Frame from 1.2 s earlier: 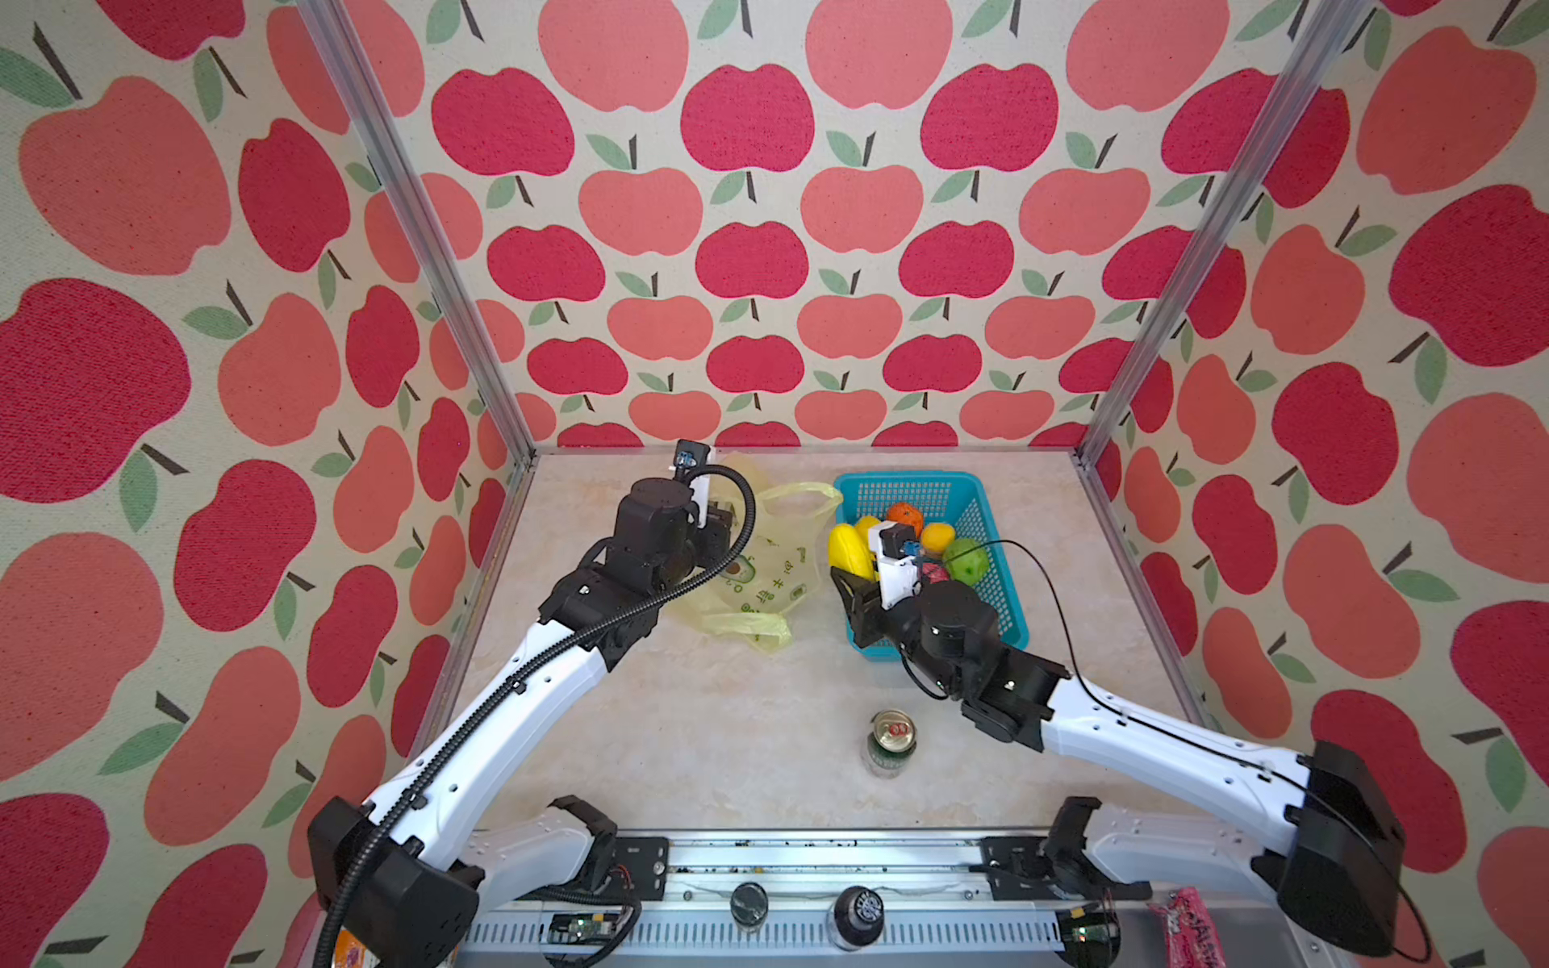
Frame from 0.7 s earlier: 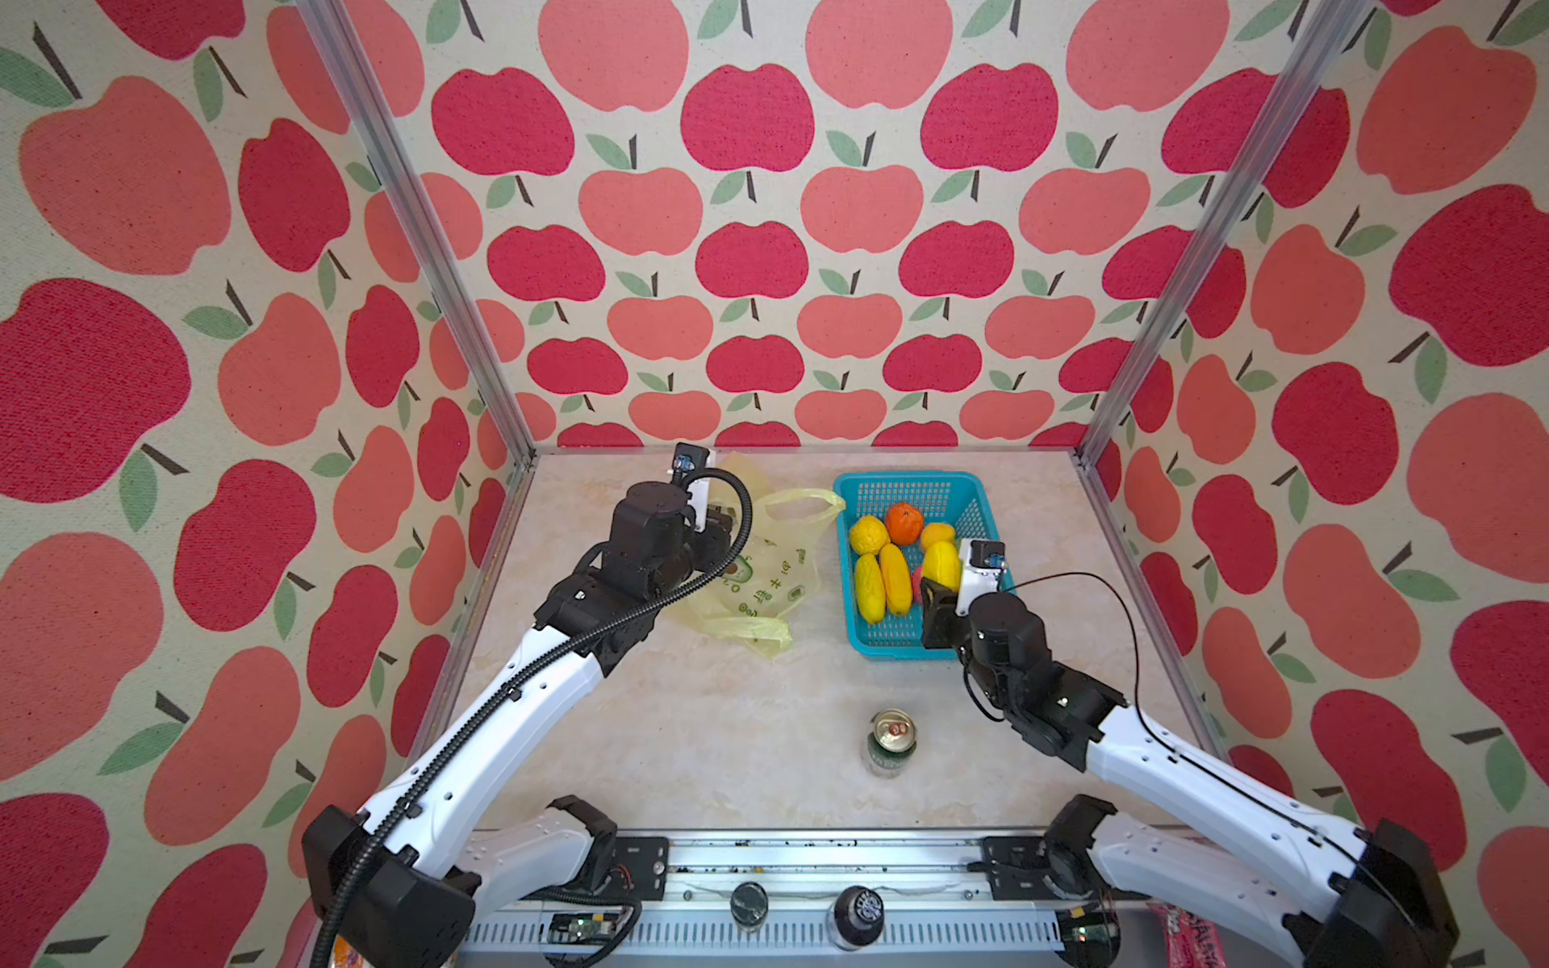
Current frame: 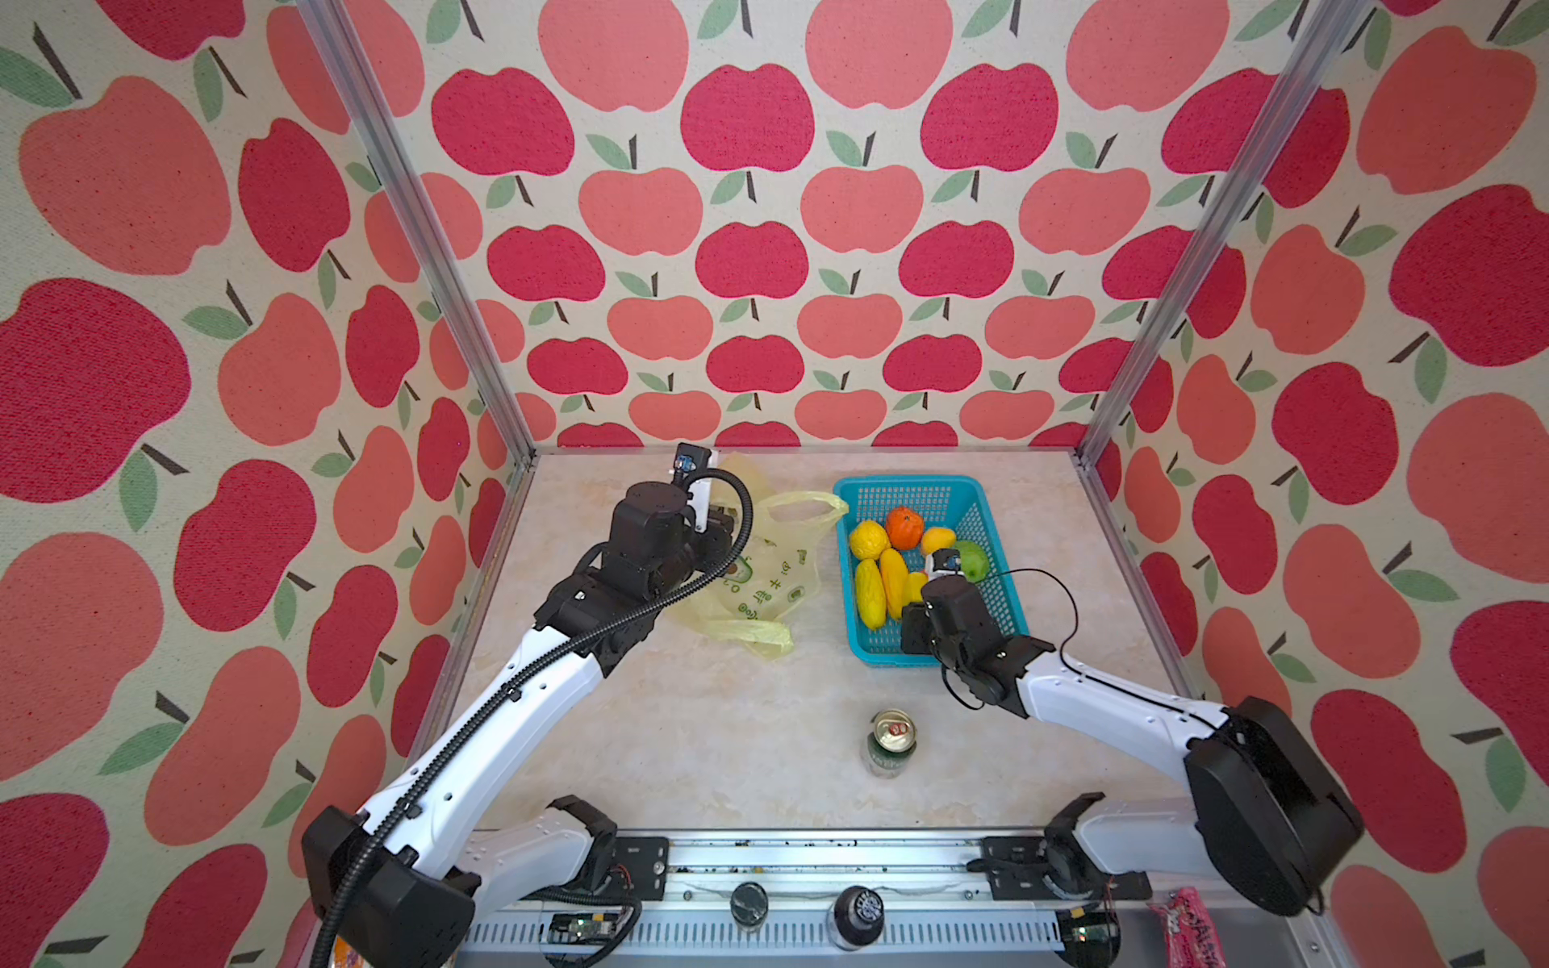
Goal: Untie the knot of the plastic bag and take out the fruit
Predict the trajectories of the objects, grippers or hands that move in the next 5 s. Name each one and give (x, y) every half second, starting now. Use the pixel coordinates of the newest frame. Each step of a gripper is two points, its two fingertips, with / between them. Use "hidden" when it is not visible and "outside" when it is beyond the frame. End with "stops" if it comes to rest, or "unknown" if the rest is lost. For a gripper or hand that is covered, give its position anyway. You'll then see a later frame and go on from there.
translucent yellow plastic bag: (753, 564) (753, 564) (747, 561) (714, 548) (671, 534) (663, 527) (667, 516) stops
yellow mango: (917, 603) (900, 620) (895, 624) (895, 624) (895, 624) (895, 624) (895, 624) (895, 624) (889, 623) (874, 618) (871, 617)
left gripper: (716, 525)/(728, 532) (716, 525)/(728, 532) (706, 521)/(718, 528) (667, 494)/(682, 499) (692, 448)/(704, 455) (715, 444)/(728, 452) (658, 480)/(682, 485) (566, 566)/(606, 567) (575, 602)/(612, 601) (592, 600)/(624, 592) (597, 594)/(631, 585)
right gripper: (908, 610)/(934, 605) (890, 610)/(921, 607) (903, 590)/(928, 596) (970, 550)/(973, 581) (1049, 517)/(1031, 555) (1052, 529)/(1033, 565) (1041, 550)/(1026, 582) (1034, 564)/(1023, 592) (1023, 566)/(1014, 593) (1007, 576)/(1002, 605) (1003, 576)/(998, 605)

